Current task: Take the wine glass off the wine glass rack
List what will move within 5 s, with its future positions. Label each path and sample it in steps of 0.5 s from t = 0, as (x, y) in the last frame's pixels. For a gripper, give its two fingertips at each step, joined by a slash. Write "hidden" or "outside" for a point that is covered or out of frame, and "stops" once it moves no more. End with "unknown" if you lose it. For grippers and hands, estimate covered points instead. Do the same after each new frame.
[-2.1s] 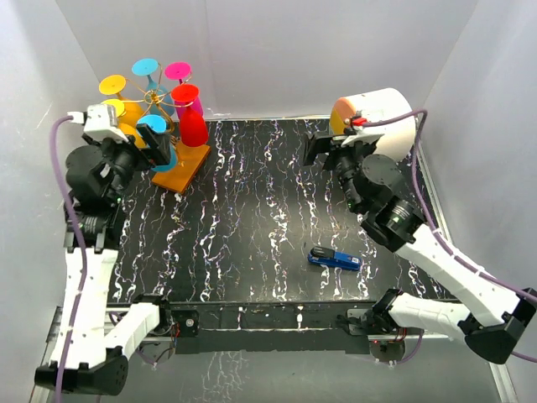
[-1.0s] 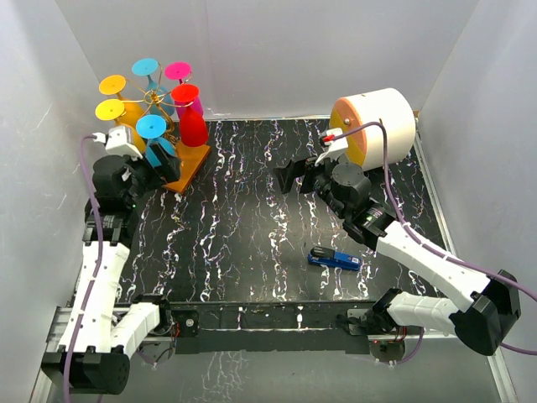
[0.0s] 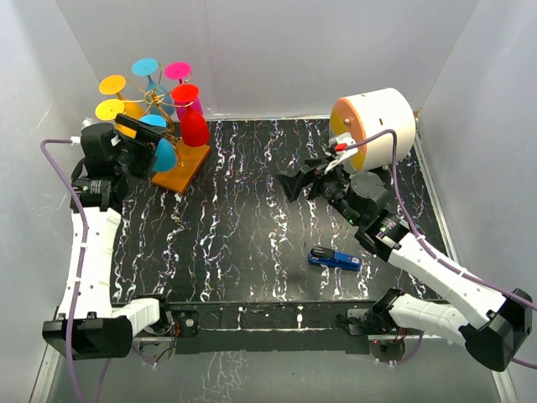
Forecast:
blue wine glass: (158, 146) (158, 146) (158, 147) (157, 149) (154, 148) (150, 146) (149, 136) (155, 131) (156, 126) (172, 127) (194, 131)
robot's left gripper: (155, 156)/(164, 129) (139, 143)/(140, 126) (145, 135)/(145, 126) (144, 132)/(144, 130) (143, 130)/(143, 129) (135, 127)/(135, 126) (134, 117)/(134, 116) (139, 112)/(139, 110) (144, 108)/(143, 107) (156, 109)/(156, 108) (178, 116)/(178, 115)

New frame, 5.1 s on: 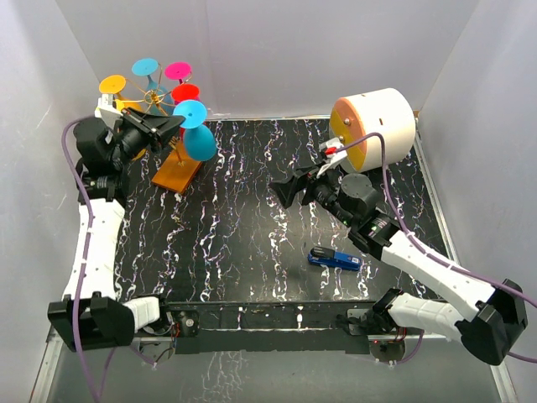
blue wine glass: (196, 132) (210, 124) (207, 122) (206, 126) (209, 133) (212, 130) (213, 126) (214, 126) (219, 127) (240, 136) (279, 151)
robot's left gripper: (183, 118)/(183, 117) (182, 110)/(182, 109) (178, 116)/(177, 115) (179, 123)/(179, 122) (184, 124)/(184, 123) (185, 120)/(184, 119) (182, 121)/(181, 120) (172, 116)/(171, 116) (177, 123)/(171, 116) (193, 156)/(182, 131) (178, 190)/(187, 167)
robot's right gripper: (271, 181)/(296, 169) (246, 160)/(260, 157) (227, 141)/(230, 143) (223, 145)/(226, 147) (248, 150)/(263, 148) (240, 155)/(251, 150) (234, 142)/(236, 142) (237, 135)/(237, 135) (242, 129)/(242, 129) (256, 136)/(256, 136) (290, 163)/(291, 163)

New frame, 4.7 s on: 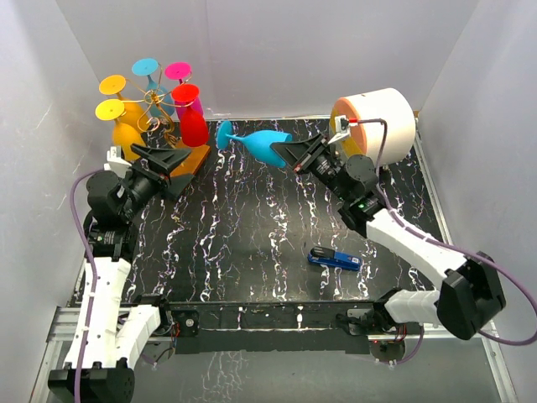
blue wine glass: (261, 144) (295, 156) (307, 160) (309, 158) (308, 156) stops
robot's left gripper: (192, 174)/(189, 149) (168, 198)/(185, 177) (164, 211)/(187, 196) (166, 217)/(191, 208) (167, 216)/(193, 209) (167, 216)/(192, 208) (155, 201)/(180, 184) (119, 119)/(143, 95) (89, 140)/(96, 110) (104, 127)/(98, 107) (107, 122)/(103, 110)
robot's right gripper: (272, 144)/(272, 144) (302, 163)/(303, 163) (298, 154)/(299, 154) (300, 152)/(301, 152) (291, 144)/(302, 143) (267, 157)/(289, 153) (259, 174)/(275, 168) (263, 170)/(278, 161) stops

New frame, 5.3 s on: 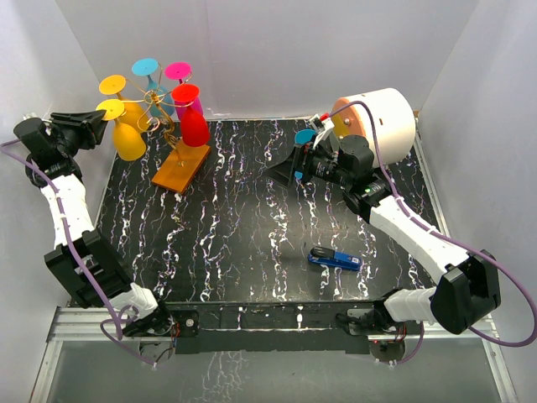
yellow wine glass: (123, 133) (121, 131) (122, 124) (130, 122) (134, 129) (135, 139) (154, 151) (203, 158) (214, 158) (220, 162) (244, 172)
robot's left gripper: (105, 118)/(103, 112) (104, 115)/(103, 114) (104, 106)/(103, 105) (117, 106)/(117, 105) (120, 109)/(120, 108) (115, 126)/(115, 125) (150, 145)/(150, 145) (192, 165)/(192, 165) (183, 169)/(183, 170) (185, 171)/(184, 171) (193, 161)/(187, 161)
robot's right gripper: (264, 171)/(280, 162) (264, 170)/(280, 162) (264, 170)/(279, 162) (264, 171)/(280, 164) (264, 172)/(280, 164) (263, 174)/(278, 167) (262, 183)/(277, 178) (267, 171)/(279, 170) (253, 150)/(252, 149) (251, 141)/(243, 141) (259, 156)/(259, 156)

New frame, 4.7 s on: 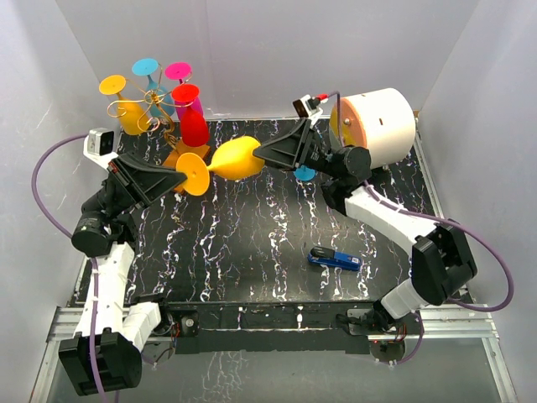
yellow wine glass: (224, 163) (254, 176) (301, 213) (317, 192) (326, 180) (328, 179) stops
robot's left gripper: (186, 171)/(185, 171) (194, 162)/(190, 156) (166, 199)/(184, 181) (163, 211)/(184, 195) (158, 217)/(181, 202) (156, 218)/(180, 203) (155, 214)/(179, 198) (160, 173)/(179, 155) (148, 109)/(164, 88) (157, 94)/(165, 79) (167, 97)/(174, 85)
robot's right gripper: (252, 150)/(246, 151) (264, 161)/(264, 161) (299, 205)/(300, 205) (320, 179)/(320, 179) (317, 172)/(318, 172) (316, 170)/(326, 173) (311, 156)/(340, 164) (300, 176)/(323, 172) (296, 177)/(319, 174) stops

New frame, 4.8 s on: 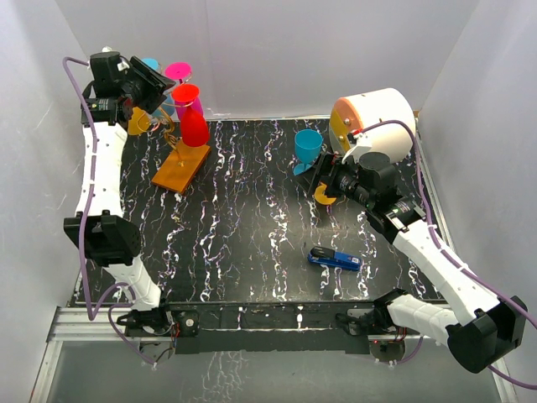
red wine glass: (191, 118) (191, 118) (192, 119) (194, 120) (190, 122) (186, 122) (184, 122) (181, 119) (184, 115) (193, 112) (208, 108)
robot's left gripper: (165, 96)/(173, 83) (169, 97)/(176, 86) (174, 95)/(178, 88) (177, 98)/(180, 92) (180, 92)/(181, 90) (183, 93)/(183, 92) (178, 91)/(178, 90) (168, 89)/(168, 88) (170, 85)/(170, 84) (173, 81)/(173, 80) (187, 78)/(187, 77)

